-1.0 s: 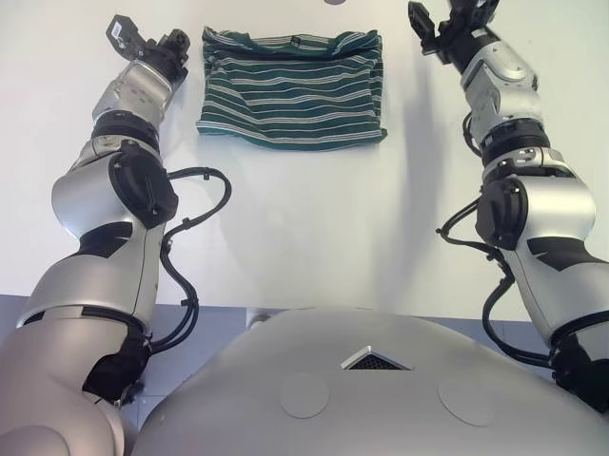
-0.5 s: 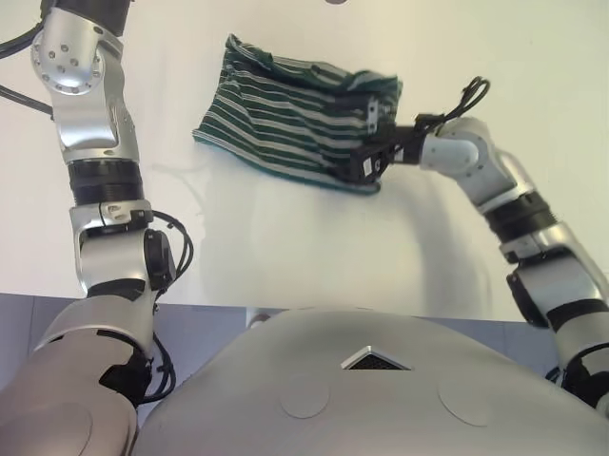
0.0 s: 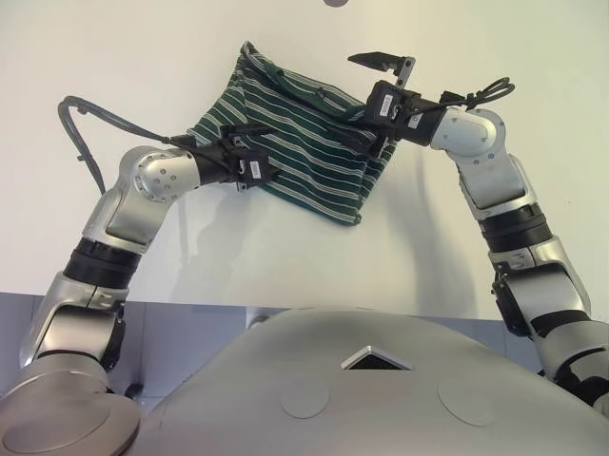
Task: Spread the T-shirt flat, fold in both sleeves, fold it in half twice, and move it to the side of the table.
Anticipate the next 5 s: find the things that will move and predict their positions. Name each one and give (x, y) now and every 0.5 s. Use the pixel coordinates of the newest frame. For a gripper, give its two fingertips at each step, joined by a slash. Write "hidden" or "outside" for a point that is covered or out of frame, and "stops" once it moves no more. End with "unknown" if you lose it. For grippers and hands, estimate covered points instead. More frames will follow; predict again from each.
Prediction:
green striped T-shirt: (296, 134) (301, 144) (313, 174) (330, 176) (347, 141) (353, 127) (352, 128) (352, 128) (352, 127) (347, 139) (339, 147)
left gripper: (277, 130)/(282, 171) (233, 104)/(243, 143) (198, 47)/(228, 93) (258, 42)/(286, 91) (253, 63)/(274, 116) (259, 114)/(268, 159) (270, 168)/(268, 201) (276, 159)/(271, 185) (278, 166)/(275, 175) (267, 170)/(265, 176) (266, 129)/(266, 135)
right gripper: (347, 58)/(327, 130) (400, 80)/(392, 156) (375, 97)/(365, 164) (364, 41)/(345, 97) (398, 12)/(371, 28) (399, 88)/(382, 114) (383, 203)/(383, 260) (384, 190)/(383, 233) (392, 193)/(390, 210) (402, 198)/(401, 206) (406, 166)/(406, 174)

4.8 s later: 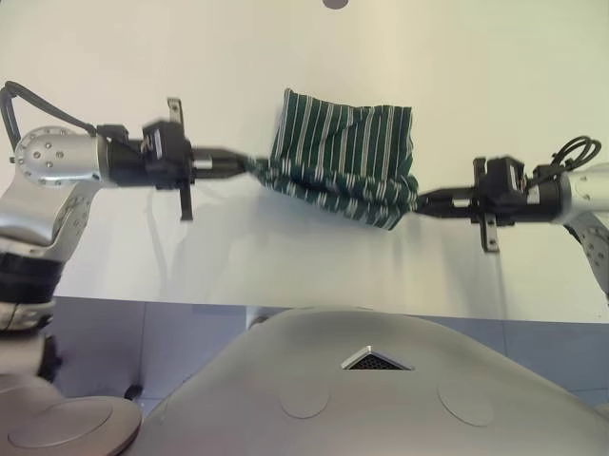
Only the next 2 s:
green striped T-shirt: (342, 159) (335, 129) (338, 98) (361, 74) (542, 84)
left gripper: (254, 162)/(252, 168) (285, 81)/(285, 86) (208, 36)/(215, 43) outside (152, 0)/(197, 0)
right gripper: (411, 199)/(411, 208) (400, 115)/(398, 123) (440, 54)/(442, 79) (332, 79)/(307, 105) (493, 30)/(488, 55)

